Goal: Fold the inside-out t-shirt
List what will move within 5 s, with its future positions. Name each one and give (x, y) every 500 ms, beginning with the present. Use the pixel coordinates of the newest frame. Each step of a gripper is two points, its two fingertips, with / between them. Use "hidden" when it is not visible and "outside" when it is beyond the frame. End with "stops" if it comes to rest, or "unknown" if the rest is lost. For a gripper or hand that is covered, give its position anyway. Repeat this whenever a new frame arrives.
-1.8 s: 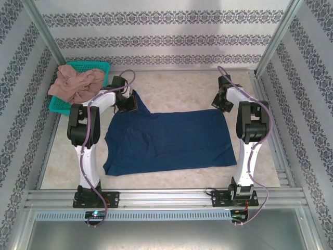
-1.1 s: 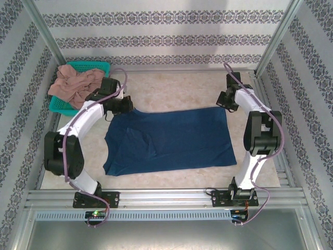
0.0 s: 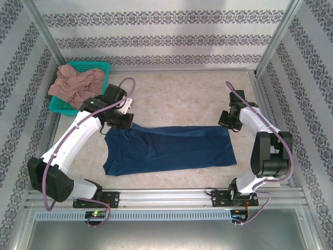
robot's left gripper: (129, 124)/(129, 124) (141, 150)/(141, 151) (130, 142)/(139, 144) (114, 144)/(122, 141) (105, 142)/(113, 136) (108, 146)/(116, 140) (115, 147)/(123, 141) (129, 146)/(137, 142) (131, 143)/(138, 141) (133, 142)/(134, 142) (134, 145)/(137, 145)
robot's right gripper: (225, 125)/(225, 125) (223, 136)/(228, 138) (180, 135)/(190, 135) (127, 162)/(136, 156) (132, 166)/(138, 158) (134, 156)/(136, 155) (137, 145)/(137, 145) (141, 135)/(141, 135) stops

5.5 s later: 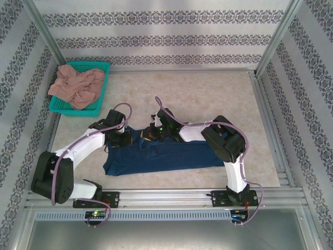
navy blue t-shirt: (169, 149) (169, 149) (169, 149) (169, 149) (169, 149) (170, 149) (170, 148) (151, 144) (159, 144) (167, 143) (174, 143)
robot's left gripper: (129, 142)/(130, 142) (115, 146)/(115, 146) (103, 148)/(115, 146) (107, 145)/(123, 138) (111, 146)/(125, 141) (123, 147)/(127, 146) (125, 143)/(125, 143) (102, 134)/(102, 134) (125, 122)/(125, 122) (162, 131)/(162, 132) (177, 133)/(177, 133)
robot's right gripper: (142, 136)/(142, 136) (137, 146)/(137, 146) (136, 149)/(141, 149) (145, 142)/(152, 142) (148, 145)/(155, 145) (149, 144)/(155, 144) (156, 137)/(163, 138) (175, 128)/(181, 130) (190, 125)/(197, 128) (195, 133)/(202, 136) (200, 136)/(207, 139)

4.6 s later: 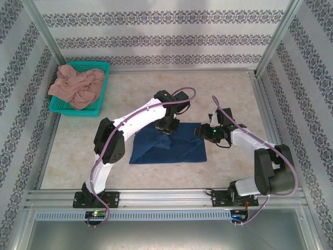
navy blue t-shirt: (168, 143) (175, 143) (179, 142) (182, 142) (183, 143) (183, 143) (183, 143) (186, 143) (188, 146) (185, 147) (178, 148)
robot's left gripper: (166, 132)/(166, 132) (177, 133)/(177, 133) (177, 129)/(177, 129) (185, 129)/(185, 129) (205, 138)/(215, 138) (160, 131)/(173, 129) (172, 142)/(181, 141) (202, 151)/(210, 155) (183, 143)/(195, 151) (169, 136)/(181, 138) (157, 156)/(168, 161)
robot's right gripper: (196, 133)/(203, 136) (201, 136)/(207, 140) (202, 137)/(209, 140) (203, 138)/(210, 141) (223, 129)/(231, 134) (197, 131)/(210, 134) (191, 133)/(199, 133) (209, 123)/(214, 125) (207, 134)/(218, 139) (206, 147)/(214, 151) (191, 122)/(198, 124)

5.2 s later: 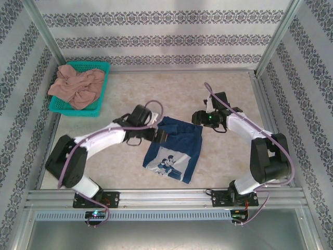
navy blue t-shirt: (174, 149) (174, 149) (175, 148) (175, 146) (175, 146) (175, 146) (174, 144) (173, 141) (174, 142) (177, 144) (177, 144)
robot's left gripper: (152, 134)/(165, 138) (164, 124)/(170, 128) (167, 114)/(167, 114) (167, 111)/(167, 111) (154, 113)/(164, 115) (162, 126)/(167, 125) (164, 120)/(164, 120) (155, 118)/(162, 117) (145, 133)/(155, 132) (158, 160)/(167, 160) (145, 132)/(157, 129)
robot's right gripper: (193, 120)/(203, 122) (194, 129)/(198, 130) (199, 126)/(200, 126) (201, 126)/(204, 128) (201, 121)/(209, 125) (199, 128)/(205, 131) (200, 125)/(201, 126) (197, 121)/(201, 123) (192, 130)/(199, 132) (187, 128)/(194, 130) (183, 114)/(194, 115)

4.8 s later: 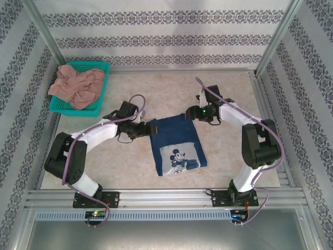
navy blue t-shirt: (177, 144) (177, 145) (177, 145) (176, 135) (172, 84) (172, 126) (173, 135) (174, 130) (175, 128) stops
robot's left gripper: (144, 135)/(156, 133) (146, 130)/(158, 127) (155, 128)/(160, 127) (156, 123)/(156, 123) (152, 72)/(152, 72) (157, 130)/(157, 130) (158, 135)/(158, 135) (153, 123)/(161, 123) (147, 118)/(156, 118) (156, 118)/(162, 118) (155, 118)/(164, 119)
robot's right gripper: (188, 117)/(198, 118) (180, 119)/(190, 120) (178, 122)/(184, 122) (179, 116)/(180, 116) (182, 67)/(183, 67) (183, 127)/(184, 127) (186, 131)/(187, 131) (186, 123)/(191, 123) (186, 122)/(191, 122) (187, 121)/(191, 122) (193, 121)/(201, 124)

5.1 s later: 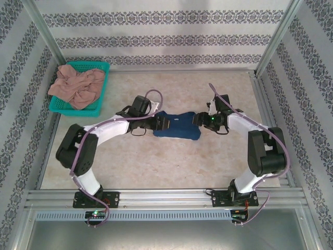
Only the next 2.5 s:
navy blue t-shirt: (177, 126) (174, 124) (195, 104) (220, 95) (225, 94) (225, 94)
robot's left gripper: (160, 123)/(168, 124) (159, 129)/(168, 130) (139, 119)/(151, 119) (133, 126)/(145, 126) (108, 120)/(127, 118) (92, 129)/(110, 127)
robot's right gripper: (194, 122)/(204, 126) (185, 123)/(192, 126) (207, 103)/(208, 103) (238, 90)/(247, 90) (222, 100)/(242, 100) (221, 125)/(240, 126)

